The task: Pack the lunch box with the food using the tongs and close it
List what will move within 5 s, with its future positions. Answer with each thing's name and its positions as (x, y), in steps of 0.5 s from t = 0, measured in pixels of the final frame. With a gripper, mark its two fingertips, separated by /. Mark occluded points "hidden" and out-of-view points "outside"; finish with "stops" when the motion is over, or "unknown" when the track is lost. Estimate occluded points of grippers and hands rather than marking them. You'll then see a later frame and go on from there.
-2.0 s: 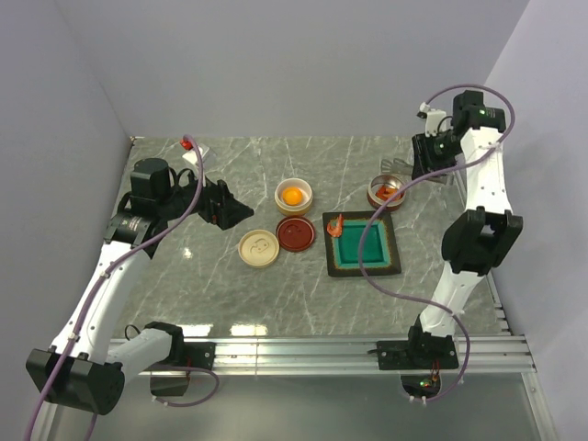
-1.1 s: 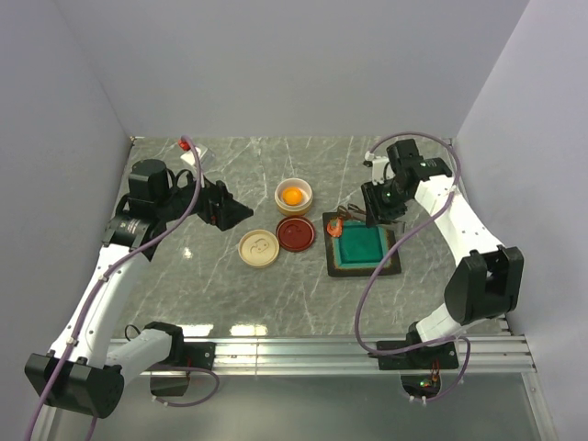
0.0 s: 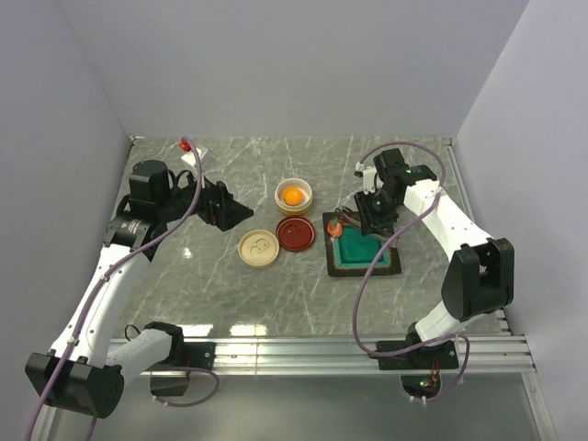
metal tongs: (367, 226) (366, 226) (365, 226) (380, 211) (414, 178) (414, 182) (410, 186) (409, 181) (409, 176) (395, 200) (373, 242)
orange toy shrimp: (335, 227) (337, 230) (339, 232) (354, 215) (390, 178) (392, 183) (390, 189) stops
robot's right gripper: (363, 234)/(372, 231) (364, 236)/(374, 233) (362, 233)/(368, 231) (368, 227)/(373, 224) (412, 181)/(418, 180) (412, 187)/(418, 186) (409, 195)/(414, 193) (405, 194)/(410, 193) (405, 191)/(413, 188) (392, 199)/(398, 195) (374, 261)/(378, 255)

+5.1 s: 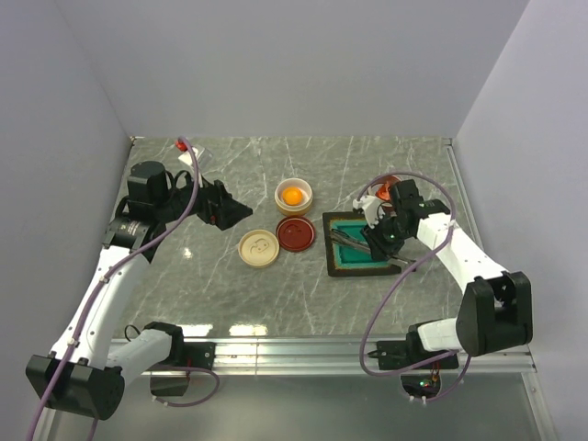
robot's left gripper: (232, 196)/(252, 209) (232, 196)/(252, 210) (232, 201)/(252, 213) (220, 198)/(237, 202) (195, 204)/(212, 202) stops
robot's right gripper: (373, 258)/(378, 252) (372, 263)/(383, 251) (370, 260)/(387, 241) (334, 218)/(349, 188) (281, 276)/(277, 248) (272, 272)/(268, 249) (285, 265)/(282, 243) (289, 255)/(288, 238) (294, 256)/(294, 246) (296, 260)/(295, 250) (300, 250)/(300, 239)

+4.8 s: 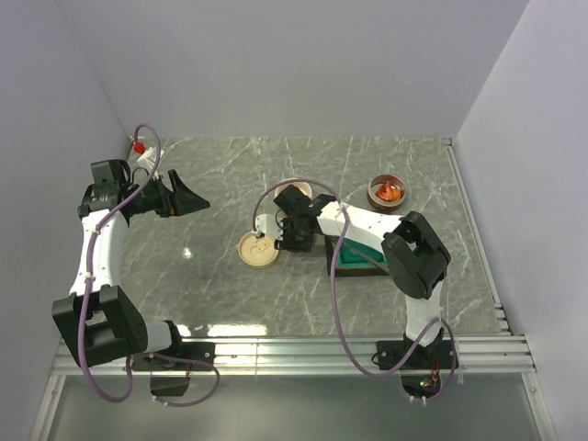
dark red round lid: (296, 233) (296, 233) (297, 233) (294, 206) (291, 179) (291, 180) (284, 192) (283, 193) (267, 164) (237, 129) (258, 157)
robot's left gripper: (194, 205)/(209, 203) (194, 204)/(209, 203) (193, 203)/(208, 204) (193, 198)/(208, 203) (221, 190)/(232, 216) (252, 180)/(266, 206) (270, 187)/(281, 207) (280, 195)/(282, 200) (273, 178)/(273, 178) (238, 135)/(238, 134) (259, 164)/(259, 164)
robot's right gripper: (298, 251)/(298, 240) (301, 254)/(301, 244) (298, 250)/(298, 250) (297, 225)/(297, 225) (293, 193)/(293, 193) (291, 201)/(291, 201) (283, 211)/(283, 211) (281, 211)/(281, 211) (303, 155)/(311, 144) (317, 152)/(325, 154) (316, 169)/(326, 153)

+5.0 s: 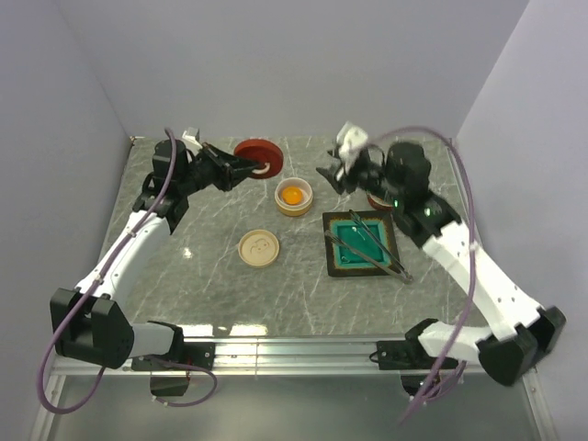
dark red round lid: (258, 158) (276, 192) (277, 194) (280, 195) (281, 195) (283, 195) (308, 172) (374, 160) (390, 168) (386, 177) (385, 184)
robot's left gripper: (259, 165)/(259, 164) (274, 196)/(274, 196) (276, 202)/(276, 202) (278, 200)/(278, 199) (280, 200)/(280, 200) (278, 205)/(281, 192) (254, 195)/(265, 173) (207, 159)/(232, 155) (208, 167)/(233, 161) stops
robot's right gripper: (316, 169)/(326, 153) (280, 228)/(283, 213) (277, 226)/(279, 213) (285, 216)/(288, 204) (281, 206)/(282, 200) (282, 202)/(282, 202) (313, 173)/(313, 173) (379, 159)/(379, 159) (395, 168)/(395, 168) (391, 176)/(391, 176) (391, 183)/(391, 183)

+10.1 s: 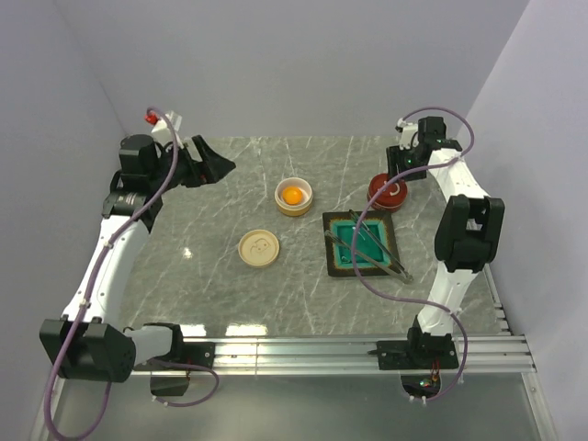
beige round lid: (258, 248) (258, 248) (258, 248) (258, 248) (258, 248) (259, 248) (263, 237) (267, 207) (268, 179) (269, 184) (266, 207)
robot's left gripper: (211, 167)/(234, 164) (226, 214)/(239, 237) (231, 223)/(240, 245) (201, 199)/(217, 210) (198, 199)/(214, 206) (197, 199)/(213, 205) (196, 199)/(213, 204) (197, 187)/(211, 192) (221, 187)/(230, 192) (232, 183)/(243, 202) (245, 202)/(255, 240)
robot's right gripper: (388, 182)/(404, 180) (382, 172)/(406, 164) (315, 228)/(330, 211) (272, 268)/(274, 243) (272, 271)/(269, 249) (271, 265)/(270, 257) (270, 273)/(270, 273) (271, 212)/(271, 212) (271, 184)/(271, 184) (273, 184)/(273, 184) (273, 207)/(273, 207)

